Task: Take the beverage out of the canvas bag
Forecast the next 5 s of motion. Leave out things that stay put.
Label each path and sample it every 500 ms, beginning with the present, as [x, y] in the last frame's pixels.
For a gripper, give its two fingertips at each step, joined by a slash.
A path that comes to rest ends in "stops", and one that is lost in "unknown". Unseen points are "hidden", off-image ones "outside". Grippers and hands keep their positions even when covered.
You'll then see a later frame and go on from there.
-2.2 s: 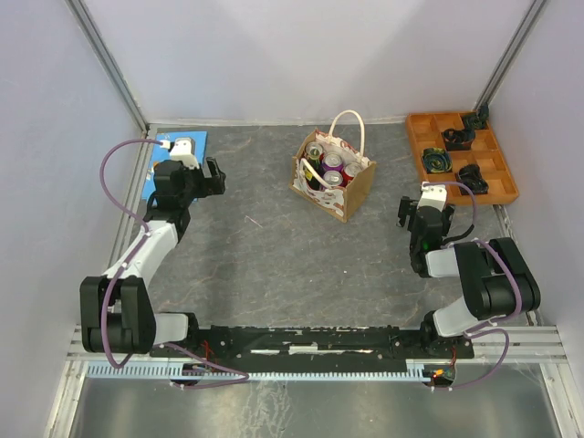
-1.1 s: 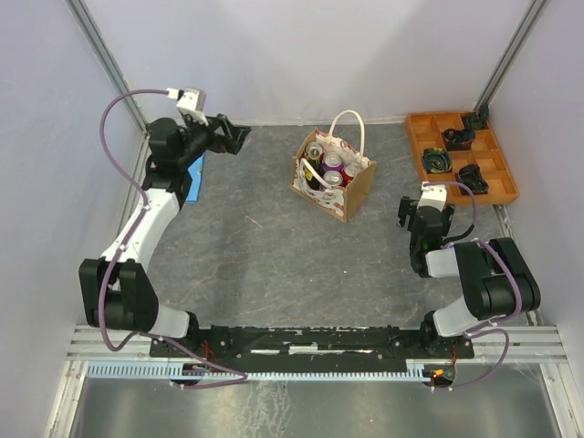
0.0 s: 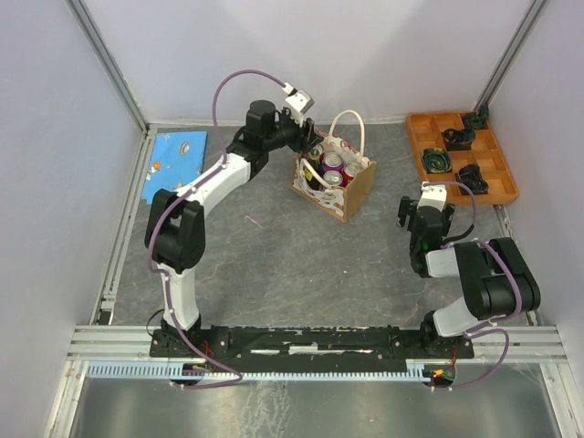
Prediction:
green glass bottle: [313, 172] [313, 172] [313, 172] [313, 172] [313, 160] [302, 137] [271, 121] [254, 155] [260, 170] [262, 177] [262, 179]
robot's left gripper: [314, 129]/[324, 139] [317, 141]/[327, 153] [318, 144]/[327, 156] [321, 150]/[326, 157] [325, 138]/[330, 144] [319, 102]/[326, 109] [273, 80]/[282, 85] [260, 123]/[268, 127] [263, 139]/[271, 143] [264, 148]/[271, 151] [256, 138]/[278, 149]

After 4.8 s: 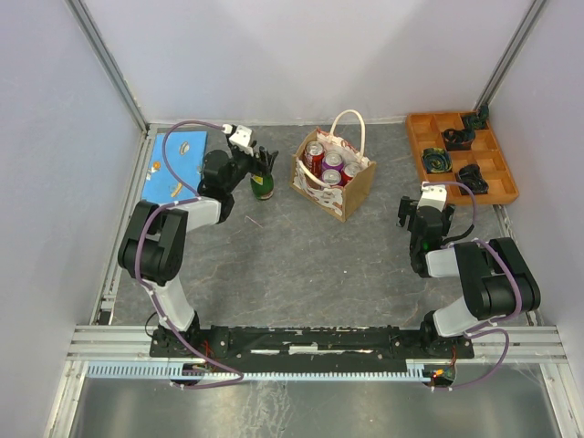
robot's left gripper: [257, 141]/[277, 151] [266, 99]/[283, 110] [317, 106]/[330, 122] [328, 147]/[346, 166] [322, 161]/[342, 178] [321, 166]/[342, 183] [324, 167]/[344, 184] [330, 161]/[351, 178] [326, 167]/[346, 184] [325, 170]/[345, 186] [320, 174]/[340, 189]

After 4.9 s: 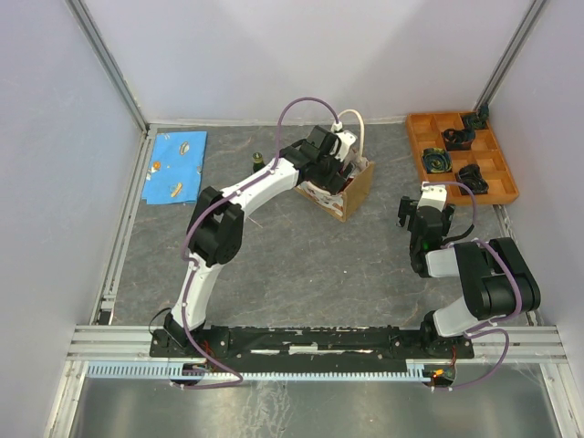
purple soda can: hidden hidden hidden [316, 155] [255, 113] [230, 160] [232, 182] [231, 187] stops
robot's left gripper: [320, 174]/[341, 189] [323, 177]/[339, 188] [323, 169]/[339, 180] [312, 143]/[329, 154] [246, 97]/[268, 104] [220, 149]/[241, 152] [221, 173]/[241, 174] [219, 179]/[239, 179] [217, 177]/[243, 177] [215, 158]/[242, 158] [275, 91]/[301, 103]

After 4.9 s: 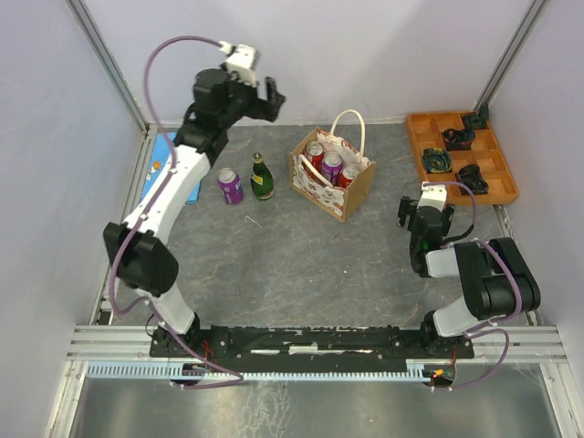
red cola can: [349, 180] [349, 180] [349, 180] [349, 180] [349, 180] [349, 180] [349, 180] [347, 178] [342, 166] [321, 140] [286, 136]
robot's left gripper: [259, 89]/[286, 99] [329, 151]/[347, 165] [345, 163]/[361, 180] [348, 164]/[363, 182] [349, 159]/[364, 177] [352, 165]/[363, 179] [354, 167]/[362, 178] [351, 166]/[360, 178] [349, 147]/[359, 159] [328, 112]/[341, 124] [281, 91]/[297, 103]

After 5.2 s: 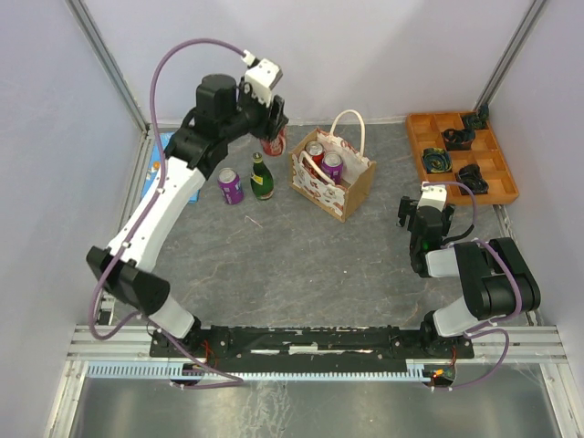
red cola can: [273, 137] [260, 198] [265, 209] stops
robot's left gripper: [271, 108]/[288, 119] [255, 180]/[271, 188] [261, 187]/[276, 195] [267, 188]/[282, 195] [264, 177]/[285, 187] [275, 114]/[298, 127] [322, 128]/[339, 141] [329, 144]/[346, 157] [336, 153]/[352, 166] [331, 151]/[349, 164] [331, 152]/[349, 166]

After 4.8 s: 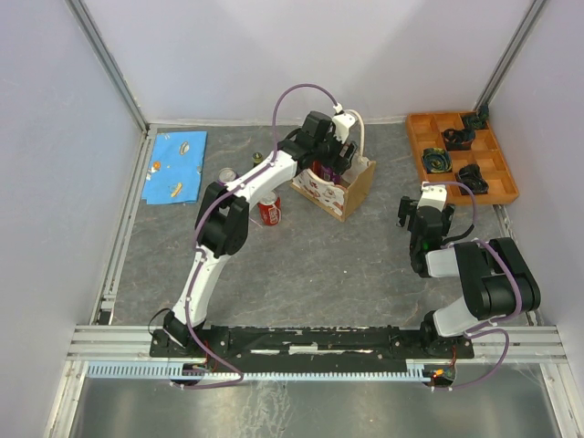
purple soda can: [332, 168] hidden hidden hidden [328, 142] [304, 122] hidden [237, 203] [239, 209] [241, 213] [241, 215]
robot's left gripper: [331, 152]/[349, 166] [329, 156]/[346, 169] [326, 165]/[341, 177] [325, 165]/[340, 177] [322, 126]/[338, 139] [287, 104]/[310, 118] [226, 163]/[250, 171] [225, 192]/[248, 196] [230, 200]/[252, 203] [231, 206]/[252, 208] [226, 202]/[254, 205]

